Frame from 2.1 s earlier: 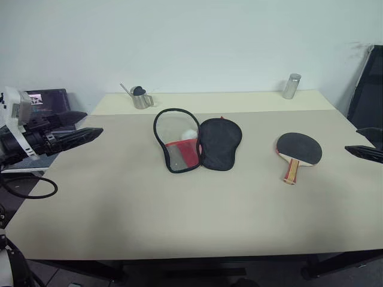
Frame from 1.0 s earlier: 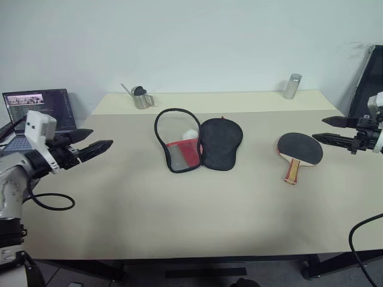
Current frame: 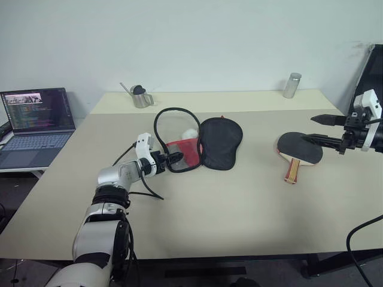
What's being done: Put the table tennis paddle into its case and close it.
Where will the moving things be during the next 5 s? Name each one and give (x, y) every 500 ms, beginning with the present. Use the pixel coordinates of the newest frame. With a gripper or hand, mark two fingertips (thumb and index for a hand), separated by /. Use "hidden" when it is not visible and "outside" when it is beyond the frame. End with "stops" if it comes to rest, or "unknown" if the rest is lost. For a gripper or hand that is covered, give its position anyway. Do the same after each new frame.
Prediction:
red and black paddle case: (198, 142) (201, 144) (205, 147) (212, 142) (205, 147) (208, 147) (208, 147) (204, 148) (202, 148) stops
left gripper: (174, 154)/(183, 155) (176, 157)/(181, 159) (178, 161)/(180, 163) (187, 156)/(190, 157) (166, 161)/(177, 163) (159, 156)/(174, 164) (163, 155)/(177, 166) (167, 157)/(181, 169) (165, 159)/(179, 169) stops
right gripper: (311, 119)/(301, 136) (311, 118)/(301, 136) (310, 117)/(300, 135) (304, 120)/(295, 138) (309, 125)/(295, 141) (308, 140)/(288, 147) (303, 152)/(282, 155) (300, 158)/(279, 160) (295, 158)/(275, 159) (294, 155)/(273, 156) (293, 160)/(278, 162)

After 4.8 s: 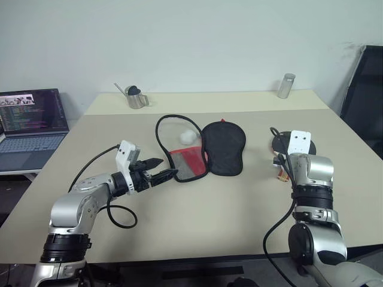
table tennis paddle: (293, 152) (289, 152) (285, 147) (230, 116) (220, 133) (220, 137) (221, 139) (223, 140) (225, 141) stops
red and black paddle case: (201, 148) (200, 148) (202, 148) (197, 146) (199, 146) (198, 146) (198, 146) (199, 146) (204, 145) (216, 143) (225, 144)
left gripper: (164, 160)/(178, 170) (166, 159)/(181, 170) (163, 158)/(178, 169) (163, 160)/(178, 170) (160, 161)/(175, 172) (159, 161)/(175, 172) (157, 161)/(173, 172) (153, 158)/(170, 167) (148, 148)/(164, 153) (187, 148)/(194, 150) (220, 152)/(225, 154)
right gripper: (297, 159)/(276, 161) (288, 162)/(279, 163) (285, 157)/(278, 158) (238, 130)/(230, 132) (227, 148)/(220, 149) (227, 153)/(219, 154) (229, 154)/(216, 155) (236, 147)/(213, 147) (245, 126)/(227, 132) (231, 134)/(216, 147) (258, 125)/(241, 130)

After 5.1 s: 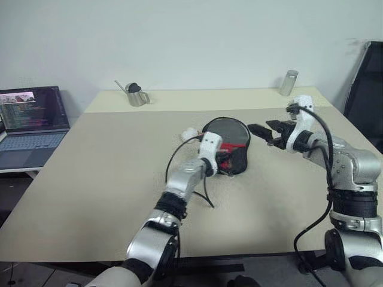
table tennis paddle: (227, 141) (231, 141) (225, 141) (221, 142) (219, 147) (220, 169) (220, 188) (220, 196) (224, 196) (221, 196) (221, 197)
red and black paddle case: (227, 145) (230, 145) (225, 146) (221, 147) (219, 152) (220, 176) (221, 197) (221, 204) (224, 204) (222, 205) (221, 206)
white plush zipper charm: (190, 135) (193, 135) (188, 137) (185, 138) (185, 140) (193, 144) (187, 157) (186, 162) stops
left gripper: (226, 153)/(232, 155) (169, 141)/(180, 148) (168, 145)/(183, 158) (169, 151)/(184, 165) (170, 153)/(184, 168) (171, 154)/(185, 168) (172, 153)/(186, 167) (174, 151)/(186, 166) (169, 149)/(183, 163) (171, 150)/(187, 161) (177, 156)/(194, 165)
right gripper: (266, 122)/(248, 126) (250, 157)/(247, 152) (240, 160)/(238, 156) (231, 164)/(229, 159) (228, 171)/(227, 169) (232, 200)/(230, 203) (239, 224)/(238, 228) (241, 232)/(240, 236) (266, 227)/(259, 240) (255, 198)/(245, 209) (225, 187)/(213, 196)

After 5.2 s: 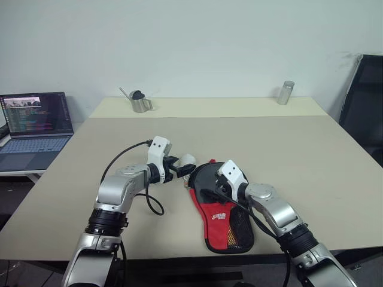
white plush zipper charm: (188, 163) (188, 163) (189, 162) (192, 156) (196, 149) hidden (243, 149) (244, 156) (239, 160) stops
white handheld controller: hidden hidden hidden hidden hidden (19, 138) (17, 163) (3, 179) hidden hidden hidden
left gripper: (179, 158)/(196, 166) (182, 159)/(197, 165) (189, 158)/(196, 163) (193, 154)/(196, 157) (203, 146)/(207, 149) (225, 145)/(228, 148) (240, 149)/(243, 152) (240, 153)/(244, 160) (231, 139)/(240, 155) (199, 147)/(208, 167) (200, 163)/(211, 181)
right gripper: (213, 182)/(200, 191) (215, 183)/(202, 192) (216, 184)/(204, 192) (217, 185)/(205, 195) (218, 188)/(207, 200) (220, 189)/(209, 204) (220, 190)/(209, 204) (218, 190)/(207, 206) (218, 188)/(208, 207) (218, 187)/(209, 207) (242, 182)/(234, 200)
human hand: outside outside outside outside outside (22, 154)/(26, 125) (18, 177)/(39, 149) (1, 185)/(28, 158) outside outside outside

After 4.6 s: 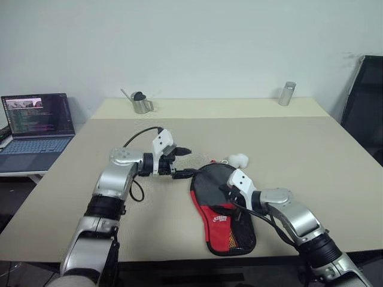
white plush zipper charm: (238, 161) (238, 160) (238, 159) (235, 158) (237, 158) (239, 157) (256, 155) (285, 185) (285, 231) (283, 224) (280, 218)
left gripper: (192, 151)/(201, 171) (202, 166)/(214, 183) (218, 175)/(232, 194) (213, 173)/(229, 188) (214, 174)/(229, 188) (214, 174)/(229, 189) (215, 175)/(230, 190) (215, 176)/(230, 191) (216, 177)/(231, 192) (210, 168)/(224, 184) (204, 159)/(218, 176)
right gripper: (218, 187)/(209, 207) (248, 181)/(240, 198) (252, 141)/(238, 149) (238, 154)/(232, 152) (238, 154)/(233, 154) (239, 155)/(235, 156) (256, 154)/(252, 156) (287, 181)/(283, 187) (286, 227)/(285, 238) (284, 211)/(283, 226) (283, 195)/(281, 214)

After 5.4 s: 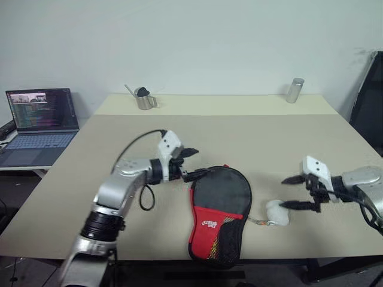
table tennis paddle: (221, 205) (217, 204) (216, 203) (215, 199) (215, 193) (216, 188) (220, 189) (221, 189) (222, 189) (225, 192) (232, 199)
red and black paddle case: (220, 215) (216, 214) (215, 213) (215, 208) (215, 202) (216, 196) (220, 196) (221, 196) (222, 196) (225, 199) (232, 206)
white plush zipper charm: (278, 213) (273, 213) (271, 212) (269, 209) (268, 210) (266, 210) (270, 211) (271, 211) (273, 216) (282, 248) (290, 286)
left gripper: (199, 151)/(212, 170) (185, 156)/(197, 176) (179, 161)/(190, 181) (176, 164)/(187, 184) (183, 163)/(194, 184) (191, 162)/(201, 184) (208, 163)/(217, 184) (218, 167)/(227, 188) (226, 171)/(235, 192) stops
right gripper: (281, 182)/(279, 204) (263, 168)/(258, 183) (247, 170)/(244, 178) (233, 170)/(231, 173) (234, 158)/(227, 166) (235, 146)/(222, 159) (247, 159)/(237, 175) (256, 183)/(252, 204) (266, 208)/(267, 231) (281, 242)/(282, 253) (291, 283)/(293, 286)

